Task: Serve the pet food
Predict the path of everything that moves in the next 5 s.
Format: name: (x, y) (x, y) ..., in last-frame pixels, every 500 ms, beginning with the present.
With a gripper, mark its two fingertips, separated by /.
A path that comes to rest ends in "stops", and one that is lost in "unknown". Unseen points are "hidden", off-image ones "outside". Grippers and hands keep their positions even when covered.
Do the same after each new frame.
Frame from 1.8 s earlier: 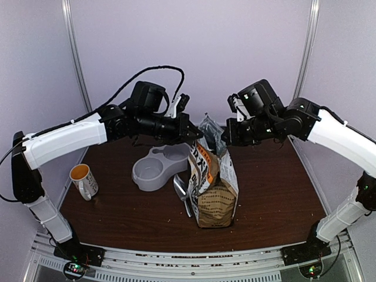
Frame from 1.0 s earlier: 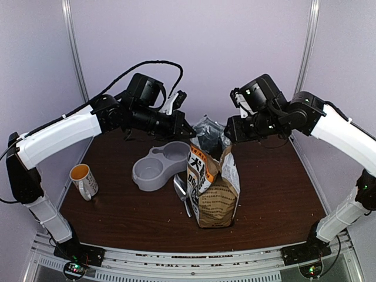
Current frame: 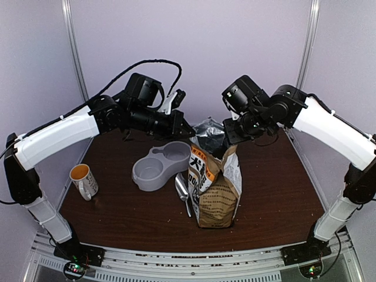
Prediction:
metal scoop: (183, 191) (183, 191) (183, 191) (183, 191) (183, 191) (182, 178) (181, 152) (184, 141) (192, 151) stops
robot's left gripper: (193, 133)/(194, 133) (181, 123)/(197, 121) (151, 148)/(168, 146) (173, 179)/(187, 176) (184, 186)/(191, 183) (188, 181)/(188, 181) (174, 145)/(174, 145) (193, 153)/(194, 153) (189, 164)/(189, 164) stops
robot's right gripper: (232, 133)/(232, 133) (229, 128)/(240, 126) (236, 128)/(255, 127) (252, 138)/(269, 141) (253, 141)/(269, 144) (254, 139)/(271, 143) (255, 120)/(270, 124) (231, 120)/(240, 126) (212, 134)/(219, 139) (205, 142)/(210, 145) (203, 147)/(203, 147)

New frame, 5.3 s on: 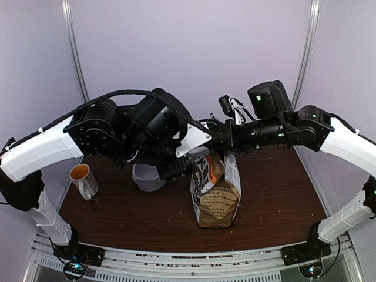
metal scoop: (195, 152) (202, 123) (199, 121) (197, 124) (195, 126) (195, 126) (196, 126) (196, 127) (192, 126) (175, 121) (172, 127)
robot's left gripper: (184, 141)/(194, 168) (136, 105)/(155, 110) (162, 119)/(168, 114) (171, 122)/(174, 118) (175, 127)/(177, 123) (176, 128)/(178, 125) (176, 128)/(177, 127) (177, 128)/(177, 127) (173, 127)/(174, 126) (156, 122)/(157, 121) (154, 129)/(156, 128)
robot's right gripper: (206, 144)/(207, 144) (225, 120)/(225, 120) (225, 118)/(225, 118) (220, 123)/(220, 123) (219, 124)/(219, 124) (220, 123)/(220, 124) (220, 123)/(220, 124) (220, 125)/(220, 126) (221, 127)/(225, 130) (226, 128)/(240, 129) (230, 137)/(233, 136)

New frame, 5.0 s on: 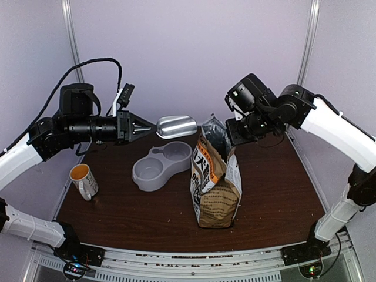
brown and white pet food bag: (216, 177) (237, 169) (259, 167) (230, 191) (231, 192) (235, 192) (238, 192) (240, 191) (243, 188) (248, 186) (250, 186)
metal scoop: (172, 127) (168, 125) (162, 125) (156, 150) (157, 176) hidden hidden hidden hidden hidden hidden
robot's left gripper: (154, 129)/(156, 128) (152, 128)/(154, 127) (146, 125)/(147, 124) (137, 150)/(138, 150) (145, 178)/(147, 179) (178, 179)/(180, 180) (209, 184)/(211, 185) (198, 182)/(200, 183) (208, 179)/(210, 181) (222, 179)/(224, 180) (222, 182)/(224, 183)
robot's right gripper: (231, 136)/(233, 136) (260, 122)/(260, 122) (252, 129)/(252, 129) (192, 177)/(192, 177) (194, 174)/(194, 174) (197, 170)/(197, 170) (205, 169)/(205, 169) (210, 166)/(210, 166) (211, 162)/(211, 162) (220, 161)/(220, 161) (221, 149)/(238, 150)

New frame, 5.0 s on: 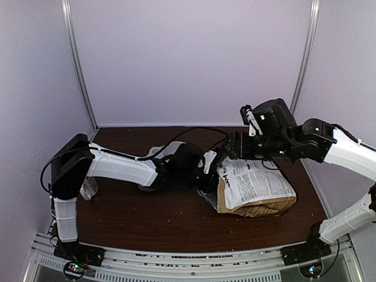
brown and white pet food bag: (250, 186) (250, 186) (249, 184) (248, 183) (245, 187) (241, 187) (237, 186) (234, 187) stops
metal scoop: hidden hidden hidden hidden hidden hidden hidden (202, 185) (195, 188) (189, 186) (183, 189)
portion of brown kibble: hidden hidden hidden hidden hidden hidden hidden hidden (197, 188) (191, 186) (185, 189)
robot's left gripper: (222, 182)/(224, 183) (222, 183)/(224, 184) (226, 181)/(228, 182) (230, 179)/(232, 180) (229, 197)/(230, 198) (218, 191)/(219, 190) (205, 186)/(207, 185) (194, 186)/(195, 185) (182, 190)/(183, 188) (175, 188)/(176, 186) (169, 190)/(170, 189)
robot's right gripper: (223, 147)/(241, 148) (278, 163)/(296, 171) (267, 177)/(282, 186) (263, 178)/(277, 187) (261, 177)/(275, 187) (257, 178)/(271, 188) (257, 178)/(270, 187) (257, 176)/(270, 186) (257, 175)/(270, 185) stops

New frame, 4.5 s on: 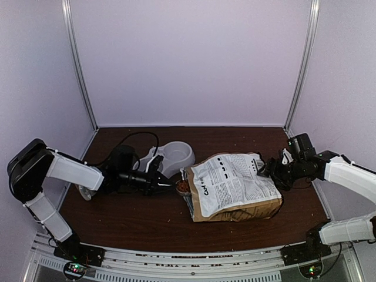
metal scoop: (189, 186) (182, 190) (176, 190) (171, 189) (167, 188) (159, 183) (150, 175) (141, 168) (134, 164) (133, 163) (131, 160)
portion of brown kibble: (190, 186) (185, 189) (179, 189) (174, 188) (170, 187) (163, 181) (154, 173) (145, 166) (138, 163) (137, 163) (135, 161)
robot's left gripper: (175, 188)/(175, 186) (169, 190)/(169, 189) (161, 192)/(162, 191) (156, 192)/(156, 191) (153, 190)/(153, 189) (148, 186)/(148, 184) (141, 180)/(141, 179) (128, 171)/(128, 170) (122, 168)/(122, 166) (121, 166)/(121, 165) (119, 162)/(120, 160)
robot's right gripper: (257, 174)/(271, 183) (258, 173)/(271, 182) (259, 171)/(272, 181) (259, 170)/(273, 180) (260, 168)/(274, 178) (260, 166)/(274, 177) stops

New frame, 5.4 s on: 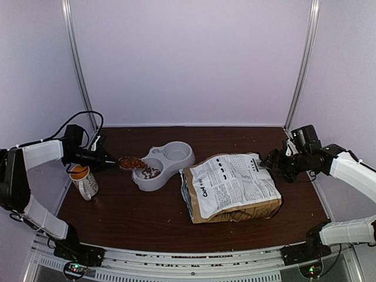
metal scoop: (129, 163) (130, 162) (129, 162) (125, 158) (125, 156) (131, 159) (138, 164) (146, 171) (166, 178) hidden hidden
portion of brown kibble: (137, 166) (142, 168) (149, 171) (150, 172) (150, 172) (150, 172) hidden hidden (150, 172) hidden hidden
robot's left gripper: (118, 164)/(119, 163) (119, 162)/(120, 161) (121, 162)/(123, 162) (119, 161)/(121, 161) (114, 151)/(116, 151) (121, 160)/(123, 159) (127, 165)/(129, 165) (136, 174)/(137, 174) (150, 182)/(151, 181) (178, 180)/(179, 179) (205, 190)/(207, 189)
robot's right gripper: (260, 165)/(274, 175) (260, 165)/(274, 174) (263, 164)/(277, 174) (271, 156)/(287, 164) (231, 152)/(252, 151) (185, 176)/(205, 169) (184, 187)/(201, 178) (193, 183)/(196, 181) (203, 171)/(203, 171) stops

